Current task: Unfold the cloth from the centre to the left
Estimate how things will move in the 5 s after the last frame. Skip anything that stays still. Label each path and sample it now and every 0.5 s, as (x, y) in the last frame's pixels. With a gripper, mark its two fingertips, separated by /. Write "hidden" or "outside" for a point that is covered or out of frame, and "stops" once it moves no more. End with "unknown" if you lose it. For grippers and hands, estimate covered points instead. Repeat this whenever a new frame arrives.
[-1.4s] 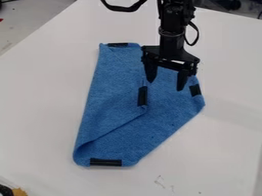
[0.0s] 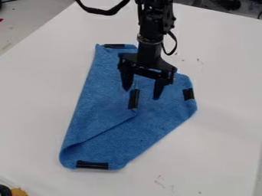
blue cloth: (122, 107) (122, 107) (123, 107) (124, 106) (127, 106) (127, 106) (124, 105) (120, 105) (114, 107) (108, 109) (104, 110)
robot gripper: (126, 91)/(155, 100) (121, 96)/(149, 104) (124, 100)/(147, 106) (129, 103)/(145, 107) (126, 99)/(132, 100) (109, 87)/(114, 88) (79, 97)/(84, 98) (49, 109)/(54, 111) (37, 106)/(42, 107) (24, 104)/(30, 103) (17, 102)/(22, 101)

